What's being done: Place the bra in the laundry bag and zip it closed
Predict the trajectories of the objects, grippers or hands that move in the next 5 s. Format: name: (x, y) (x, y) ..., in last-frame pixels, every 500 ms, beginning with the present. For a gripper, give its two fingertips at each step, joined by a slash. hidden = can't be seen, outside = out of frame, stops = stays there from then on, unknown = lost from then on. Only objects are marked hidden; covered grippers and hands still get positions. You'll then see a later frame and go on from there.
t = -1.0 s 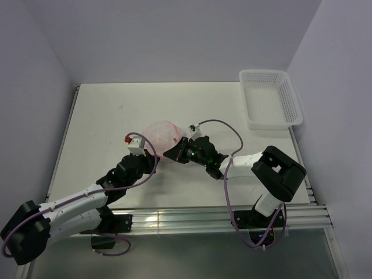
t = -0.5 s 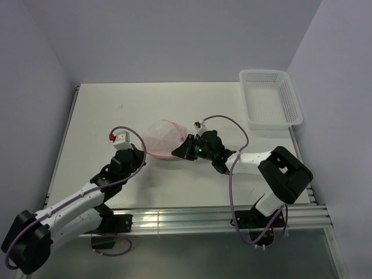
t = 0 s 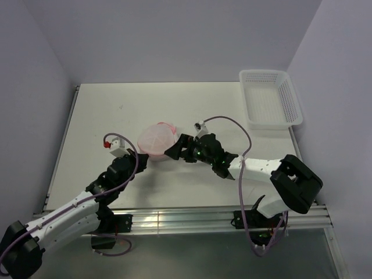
robot's left gripper: (147, 155)/(147, 155) (158, 158)/(158, 158) (157, 157)/(157, 157) (147, 157)/(147, 157) (152, 157)/(152, 157) (160, 158)/(160, 158) (159, 159)/(159, 159) (147, 157)/(147, 157) (155, 158)/(155, 158) (158, 158)/(158, 158) (150, 157)/(150, 157)
robot's right gripper: (165, 152)/(177, 154) (161, 156)/(168, 158) (165, 152)/(165, 152) (181, 145)/(181, 145) (166, 153)/(176, 155) (161, 153)/(169, 155) (166, 151)/(166, 151) (176, 141)/(184, 144) (162, 151)/(170, 153) (161, 150)/(161, 150) (172, 143)/(172, 143)

